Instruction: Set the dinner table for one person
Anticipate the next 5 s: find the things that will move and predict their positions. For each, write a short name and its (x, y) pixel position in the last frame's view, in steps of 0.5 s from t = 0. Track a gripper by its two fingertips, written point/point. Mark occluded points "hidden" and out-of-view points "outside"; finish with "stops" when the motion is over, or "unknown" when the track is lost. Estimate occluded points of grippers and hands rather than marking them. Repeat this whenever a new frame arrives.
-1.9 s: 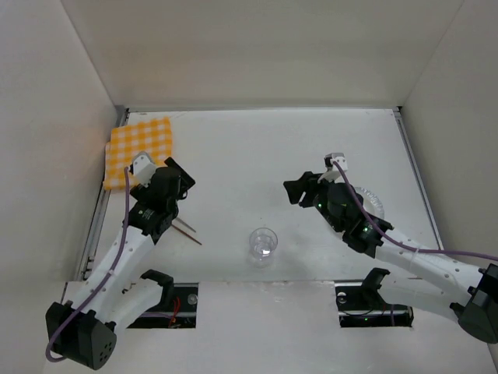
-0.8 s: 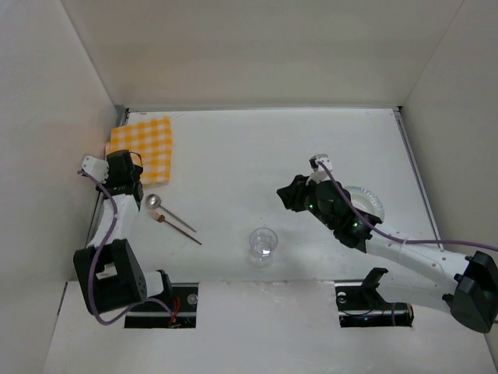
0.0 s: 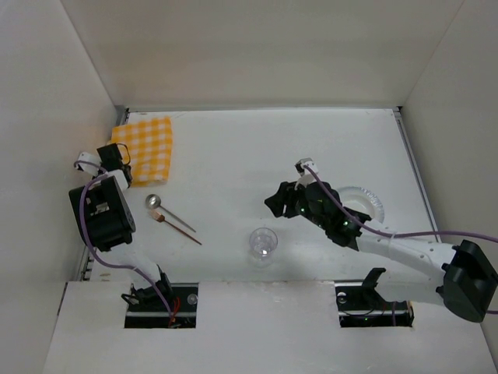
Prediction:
yellow checkered cloth: (140, 153) (153, 142) (180, 122) (180, 128) (180, 129) (183, 129) (198, 132) (205, 134) stops
robot's left gripper: (120, 179)/(122, 174) (153, 130)/(153, 129) (270, 127)/(275, 128) (218, 104)/(231, 101) (224, 125)/(238, 124) (227, 127)/(227, 127) (257, 148)/(257, 148) (261, 143)/(272, 143) (190, 162)/(201, 153) (171, 183)/(178, 171) (168, 187)/(174, 173)
robot's right gripper: (265, 200)/(277, 197) (261, 200)/(273, 197) (277, 180)/(288, 181) (286, 179)/(290, 180) (281, 195)/(293, 198) (286, 193)/(295, 195) (293, 189)/(301, 191) (300, 183)/(309, 187) (284, 159)/(292, 163) (264, 136)/(272, 142) (269, 136)/(273, 139)

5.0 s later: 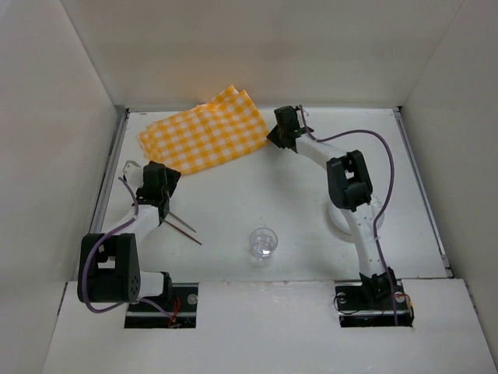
yellow checkered cloth: (205, 134) (240, 146) (240, 146) (240, 146) (240, 146) (240, 146) (239, 145) (237, 143) (246, 137) (249, 135) (257, 130)
robot's left gripper: (168, 186)/(174, 173) (173, 188)/(179, 175) (204, 188)/(209, 177) (208, 181)/(211, 174) (203, 181)/(205, 173) (201, 181)/(203, 174) (199, 178)/(199, 176) (197, 174)/(197, 174) (185, 112)/(185, 112) (189, 97)/(189, 97) (207, 104)/(207, 104)
robot's right gripper: (269, 136)/(272, 138) (305, 157)/(305, 157) (304, 157)/(307, 160) (304, 157)/(307, 161) (304, 158)/(307, 161) (302, 155)/(308, 163) (300, 157)/(306, 165) (298, 158)/(298, 158) (320, 101)/(320, 101) (313, 85)/(313, 85) (323, 93)/(323, 93)

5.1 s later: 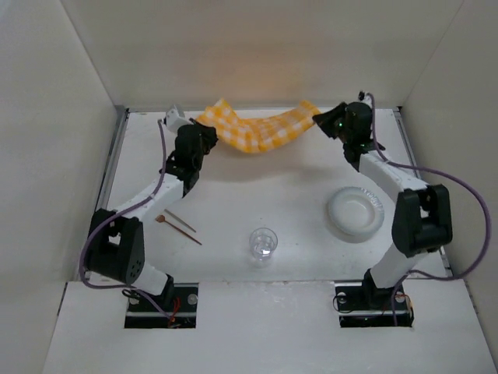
yellow checkered cloth: (258, 129) (260, 147) stops
white plate: (356, 212) (356, 212) (356, 212) (356, 212) (356, 212) (356, 212) (356, 212) (356, 210) (359, 200) (355, 186) (288, 142)
robot's left gripper: (213, 128)/(213, 128) (213, 180)/(216, 177) (216, 161)/(217, 159) (216, 174)/(217, 173) (211, 167)/(218, 160) (208, 189)/(218, 184) (206, 195)/(216, 192) (206, 196)/(217, 192) (205, 195)/(216, 191) (199, 193)/(210, 189) (201, 182)/(204, 181)
robot's right gripper: (316, 116)/(316, 116) (323, 157)/(324, 158) (323, 151)/(325, 153) (312, 168)/(312, 169) (312, 156)/(320, 163) (372, 191)/(378, 203) (379, 217)/(385, 233) (366, 222)/(368, 229) (377, 213)/(377, 213) (380, 190)/(380, 191) (308, 135)/(308, 135)

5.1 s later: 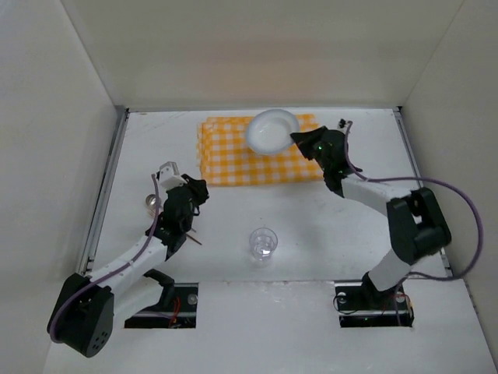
white plate: (272, 132) (258, 134) (259, 139) (261, 146) stops
clear drinking glass: (263, 244) (263, 244) (263, 244) (263, 244) (263, 244) (263, 244) (262, 241) (276, 194) (302, 114) (298, 118) (300, 123)
robot's right gripper: (294, 133)/(294, 133) (277, 135)/(277, 135) (277, 142)/(277, 142) (279, 147)/(280, 151) (292, 146)/(298, 156) (269, 201)/(281, 200) (268, 232)/(277, 228) (284, 201)/(285, 200) (317, 110)/(317, 110) (311, 113)/(312, 114) (311, 122)/(312, 122)

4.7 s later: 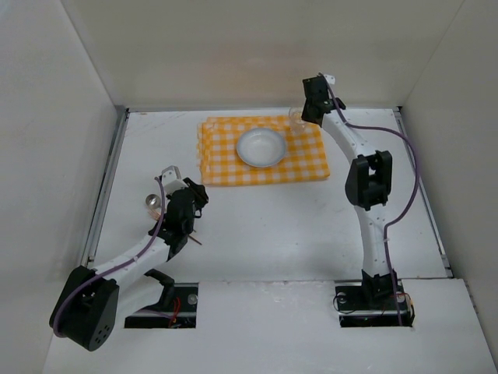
robot's left gripper: (197, 189)/(201, 186) (196, 189)/(201, 187) (182, 192)/(188, 188) (166, 201)/(166, 201) (160, 208)/(163, 205) (165, 208)/(168, 205) (171, 211)/(174, 208) (173, 212)/(175, 209) stops
robot's right gripper: (311, 117)/(311, 117) (309, 121)/(315, 123) (309, 113)/(324, 117) (283, 160)/(283, 160) (267, 210)/(267, 210) (255, 224)/(256, 224) stops

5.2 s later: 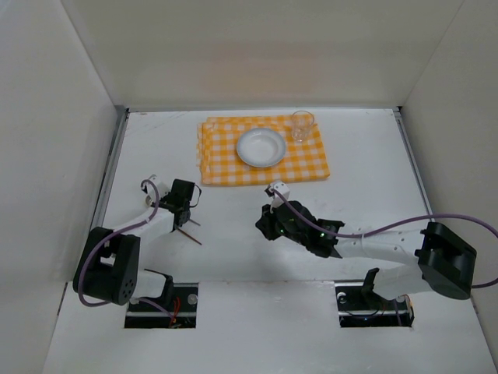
silver spoon: (171, 210) (181, 198) (194, 180) (216, 150) (219, 153) stops
robot's left gripper: (175, 213)/(176, 212) (177, 207)/(178, 206) (196, 172)/(196, 171) (217, 148)/(218, 148) (222, 153)/(223, 152) (221, 154)/(224, 154) (207, 148)/(215, 145) (175, 194)/(177, 193) (169, 226)/(173, 222) (175, 231)/(178, 227) (176, 228)/(177, 227)
robot's right gripper: (256, 223)/(258, 222) (257, 222)/(259, 221) (259, 219)/(260, 218) (260, 218)/(262, 217) (260, 218)/(262, 217) (258, 219)/(264, 216) (259, 218)/(262, 217) (251, 230)/(252, 229) (243, 234)/(244, 233) (243, 233)/(244, 232) (246, 229)/(248, 228)

